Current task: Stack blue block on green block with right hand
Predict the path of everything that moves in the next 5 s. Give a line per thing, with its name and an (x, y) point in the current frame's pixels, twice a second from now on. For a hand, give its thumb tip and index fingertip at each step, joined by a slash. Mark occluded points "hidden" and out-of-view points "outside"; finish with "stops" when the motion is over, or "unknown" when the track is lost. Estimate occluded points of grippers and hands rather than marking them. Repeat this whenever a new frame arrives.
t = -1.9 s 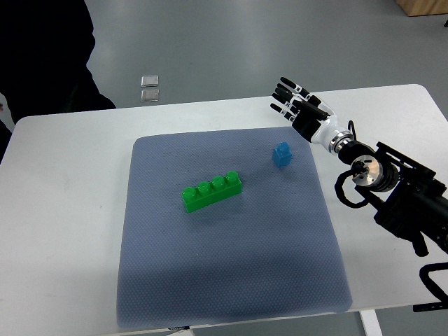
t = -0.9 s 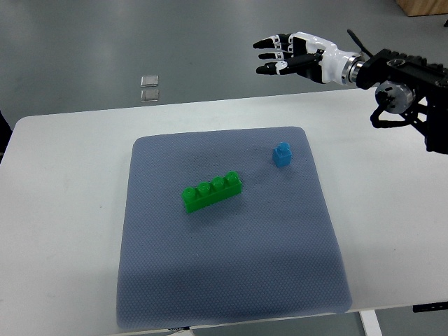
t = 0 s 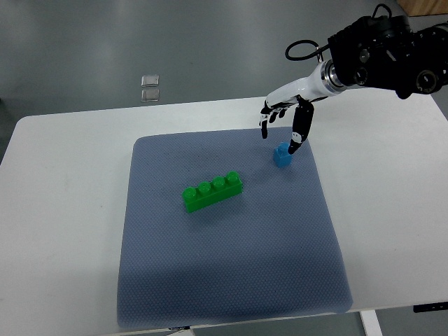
small blue block: (282, 155) (282, 155) (282, 155) (282, 155) (282, 155) (282, 155) (282, 154) (281, 154) (281, 145) (257, 124) (220, 130)
right robot hand: (290, 153)/(265, 138) (292, 155)/(270, 139) (287, 159)/(268, 142) (284, 165)/(266, 147) (283, 164)/(267, 149) (283, 161)/(269, 149) (282, 159)/(271, 149) (280, 158)/(271, 150) (279, 149)/(271, 142) (257, 128)/(245, 122) (220, 134)/(206, 129)

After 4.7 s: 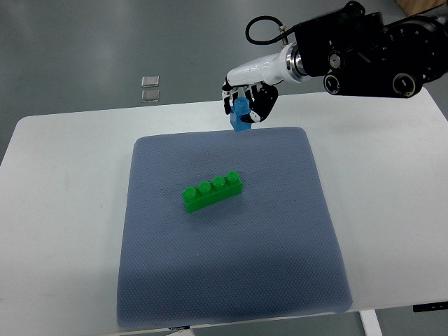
small blue block: (241, 115) (206, 140) (190, 158) (207, 166) (218, 165) (221, 167) (222, 169) (223, 170) stops
right robot hand: (242, 119)/(227, 113) (206, 144)/(191, 139) (190, 162)/(176, 157) (206, 170)/(194, 165) (216, 169)/(205, 163) (219, 171)/(209, 165) (221, 173)/(211, 167) (222, 174)/(212, 168) stops

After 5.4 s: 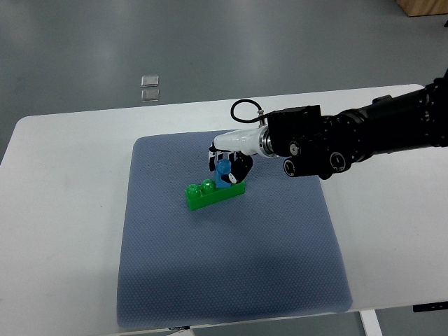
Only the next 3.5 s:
right robot hand: (222, 178)/(212, 171) (221, 179)/(210, 172) (219, 180)/(209, 173) (217, 173)/(205, 165) (207, 134)/(197, 116) (198, 95)/(188, 67) (228, 80)/(219, 50) (283, 81)/(275, 55)

